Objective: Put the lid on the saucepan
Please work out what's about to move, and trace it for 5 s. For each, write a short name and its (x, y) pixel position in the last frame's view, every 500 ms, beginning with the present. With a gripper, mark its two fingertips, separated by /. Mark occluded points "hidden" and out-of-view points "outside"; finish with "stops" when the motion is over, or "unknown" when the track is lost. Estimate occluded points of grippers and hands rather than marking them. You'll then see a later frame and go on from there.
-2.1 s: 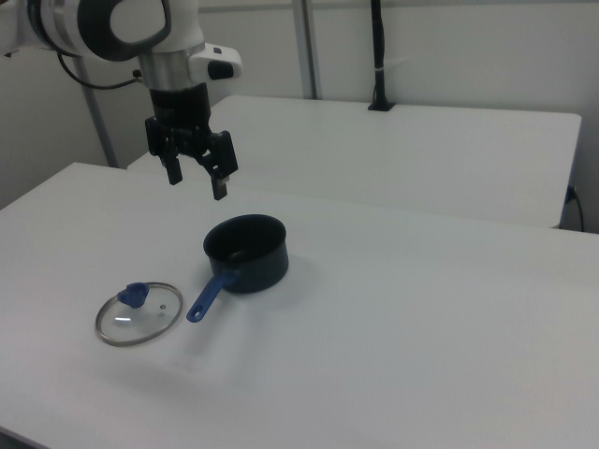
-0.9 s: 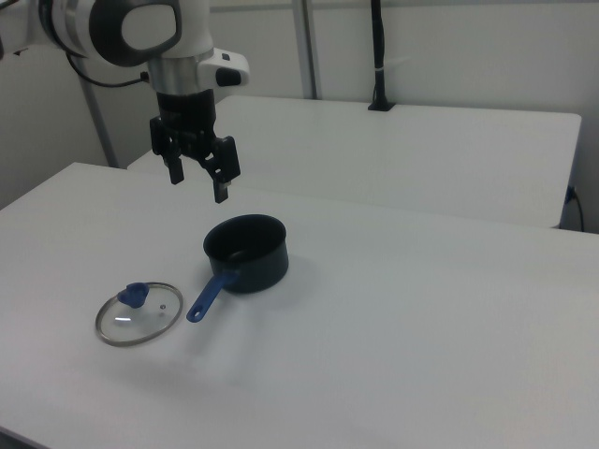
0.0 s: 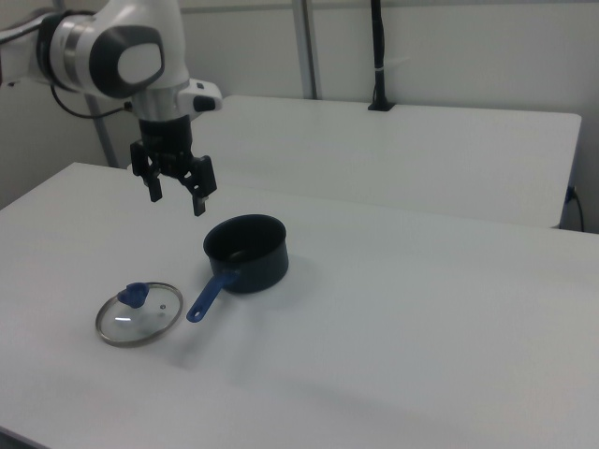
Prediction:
glass lid with blue knob: (139, 312) (139, 312) (139, 312) (139, 312) (139, 311) (137, 309) (137, 300) (144, 271) (153, 243) (209, 239) (234, 237)
gripper: (200, 213)/(161, 201) (160, 234)/(120, 224) (130, 257)/(91, 249) (140, 288)/(105, 281) (146, 300)/(115, 293) (143, 298)/(122, 293) (142, 288)/(121, 284) (146, 254)/(125, 248) (161, 233)/(140, 227) (225, 229)/(208, 221) (244, 229)/(229, 220)

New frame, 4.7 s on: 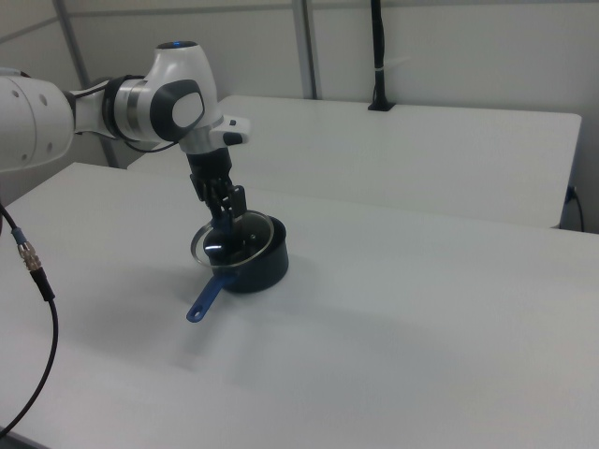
glass lid with blue knob: (232, 238) (235, 236) (238, 234) (241, 232) (241, 232) (238, 233) (237, 234) (239, 235) (242, 236) (244, 236) (246, 234)
gripper: (238, 230)/(221, 222) (246, 229)/(233, 218) (245, 226)/(232, 215) (248, 226)/(236, 214) (248, 226)/(235, 214) (243, 228)/(230, 217) (243, 228)/(230, 217) (249, 230)/(236, 220) (249, 230)/(237, 220) stops

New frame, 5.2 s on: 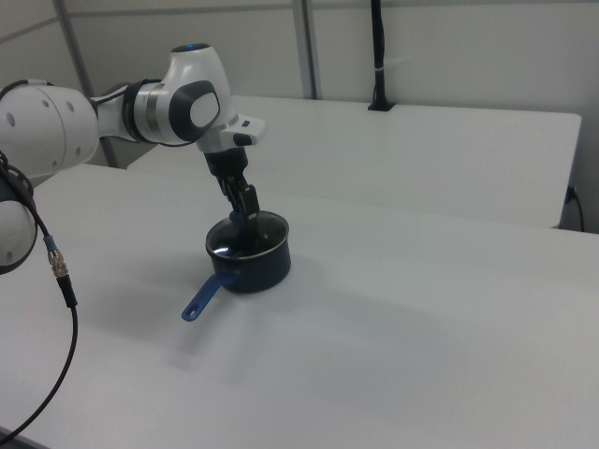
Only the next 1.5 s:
gripper: (254, 227)/(242, 217) (255, 227)/(243, 217) (256, 222)/(238, 207) (224, 205)/(199, 191)

